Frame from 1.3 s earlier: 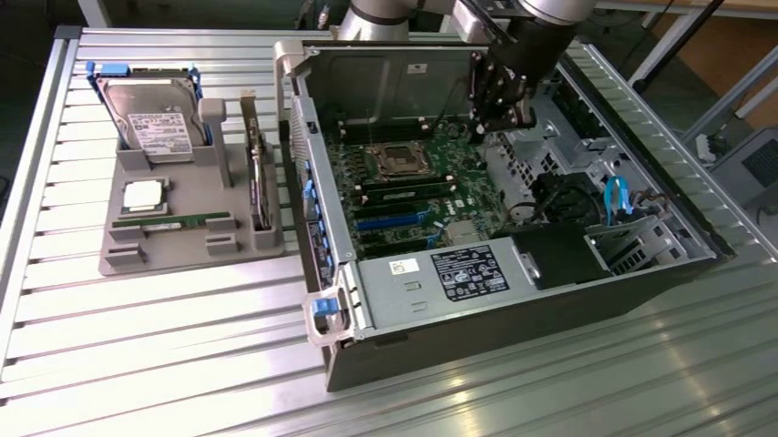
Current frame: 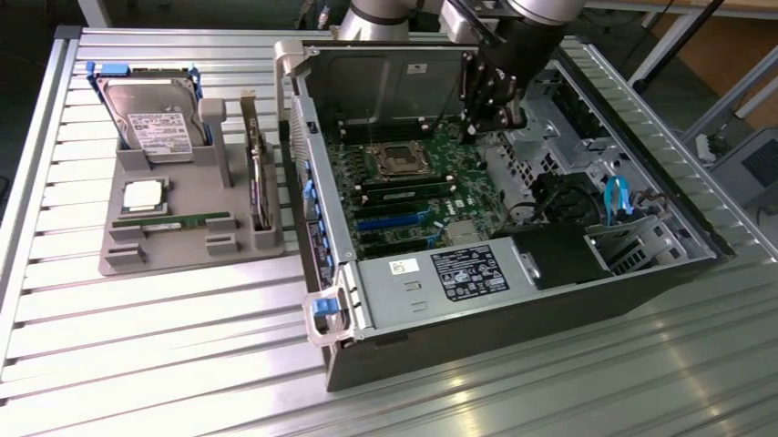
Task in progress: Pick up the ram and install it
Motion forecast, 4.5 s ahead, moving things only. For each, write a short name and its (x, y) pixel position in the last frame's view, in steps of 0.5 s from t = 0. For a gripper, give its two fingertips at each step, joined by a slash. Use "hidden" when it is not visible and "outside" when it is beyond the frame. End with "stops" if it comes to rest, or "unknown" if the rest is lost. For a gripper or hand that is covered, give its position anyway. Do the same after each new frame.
black robot gripper: (466, 142)/(507, 137) (458, 142)/(499, 138) (450, 143)/(490, 138) (444, 143)/(484, 138) (444, 143)/(484, 138) (443, 141)/(478, 141) (443, 139)/(470, 143) (445, 137)/(462, 144) (448, 134)/(454, 144) (450, 132)/(446, 144)

